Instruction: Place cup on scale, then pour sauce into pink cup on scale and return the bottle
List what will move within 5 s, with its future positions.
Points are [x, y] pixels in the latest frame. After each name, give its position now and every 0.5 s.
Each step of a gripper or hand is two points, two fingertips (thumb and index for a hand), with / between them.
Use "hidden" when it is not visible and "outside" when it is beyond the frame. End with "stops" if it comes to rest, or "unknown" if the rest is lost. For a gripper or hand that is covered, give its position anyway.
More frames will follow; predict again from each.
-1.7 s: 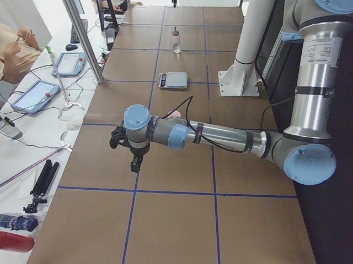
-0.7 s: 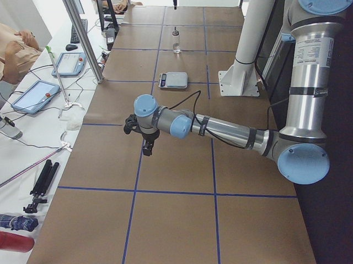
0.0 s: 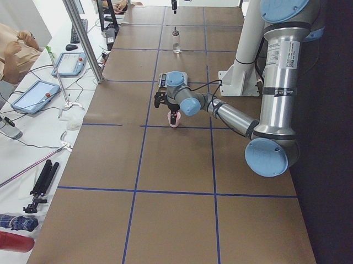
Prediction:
pink cup: [174, 119] [175, 118] [175, 116] [175, 110] [175, 88] [175, 72] stops
person's left-side hand: [18, 42]/[20, 45] [17, 41]/[18, 42] [16, 40]/[16, 39] [16, 39]/[15, 37] [17, 38]/[16, 36] [18, 38]/[17, 35] [19, 38]/[18, 36] stops
robot's left gripper: [174, 124]/[176, 111] [173, 125]/[174, 113] [175, 125]/[176, 118] [175, 116]/[175, 115] [175, 83]/[175, 82] [177, 75]/[177, 75] [177, 76]/[177, 75] [176, 73]/[176, 67] [167, 81]/[166, 72] [160, 91]/[160, 82] [156, 94]/[157, 85]
robot's right gripper: [177, 14]/[175, 11] [177, 14]/[175, 11] [177, 15]/[176, 11] [177, 15]/[176, 11] [177, 15]/[175, 12] [177, 15]/[175, 12] [177, 15]/[175, 12] [176, 15]/[174, 13] [178, 25]/[175, 23] [184, 39]/[181, 37] [185, 42]/[182, 39]

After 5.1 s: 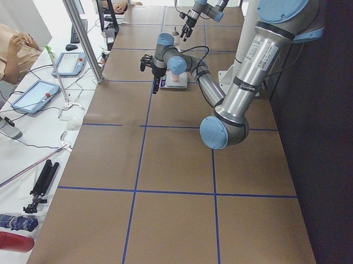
robot's left gripper: [155, 94]/[156, 85] [152, 97]/[154, 89] [148, 103]/[152, 96] [148, 103]/[152, 96] [148, 103]/[152, 95] [148, 103]/[152, 95] [147, 101]/[151, 93] [147, 97]/[151, 89] stops
robot's right gripper: [185, 42]/[182, 38] [185, 42]/[183, 36] [183, 44]/[182, 39] [182, 46]/[181, 40] [178, 47]/[177, 41] [176, 48]/[175, 42] [174, 45]/[173, 41] [173, 39]/[173, 34] [169, 45]/[168, 39] [168, 49]/[167, 40] [170, 52]/[167, 43]

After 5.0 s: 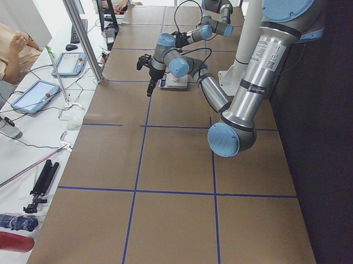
person's left-side hand: [23, 38]/[20, 36] [21, 39]/[18, 36] [19, 39]/[16, 36] [17, 39]/[14, 36] [18, 39]/[15, 36] outside outside outside outside outside [8, 33]/[5, 30]
robot's right gripper: [170, 51]/[167, 43] [170, 51]/[167, 43] [170, 49]/[167, 42] [169, 48]/[166, 41] [169, 47]/[165, 41] [168, 46]/[165, 40] [167, 44]/[164, 40] stops

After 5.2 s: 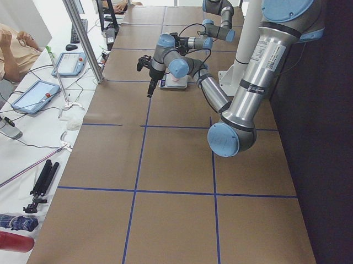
person's left-side hand: [8, 33]/[5, 30] [9, 34]/[5, 31] [9, 35]/[6, 33] [9, 36]/[6, 33] [9, 35]/[6, 33] [9, 35]/[6, 32] [9, 38]/[6, 36] [12, 47]/[9, 46] [18, 66]/[18, 67] [21, 76]/[23, 79] [21, 76]/[23, 79]
robot's left gripper: [149, 97]/[153, 88] [149, 97]/[153, 88] [149, 97]/[153, 88] [149, 97]/[153, 88] [149, 97]/[153, 88] [150, 97]/[153, 88] [150, 96]/[153, 87] [150, 96]/[153, 87] [150, 98]/[154, 89] [150, 104]/[155, 95] [138, 121]/[146, 111]
robot's right gripper: [167, 45]/[165, 38] [170, 53]/[169, 44] [171, 55]/[172, 48] [172, 49]/[173, 44] [173, 45]/[174, 41] [174, 46]/[175, 42] [174, 47]/[176, 42] [176, 47]/[178, 41] [183, 45]/[185, 39] [188, 41]/[189, 35] [185, 33]/[184, 27]

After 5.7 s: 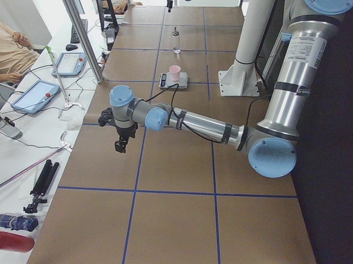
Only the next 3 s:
person's right-side hand: [15, 38]/[13, 36] [15, 35]/[13, 30] [13, 34]/[10, 30] [11, 34]/[7, 31] [8, 33]/[4, 31] [6, 32]/[2, 30] [4, 32]/[0, 29]
robot's left gripper: [125, 150]/[134, 137] [123, 167]/[130, 150] [137, 174]/[143, 156] [139, 175]/[145, 156] [140, 180]/[145, 161] stops
robot's right gripper: [171, 14]/[170, 9] [168, 3]/outside [169, 3]/outside [169, 3]/outside [172, 5]/[170, 0] stops

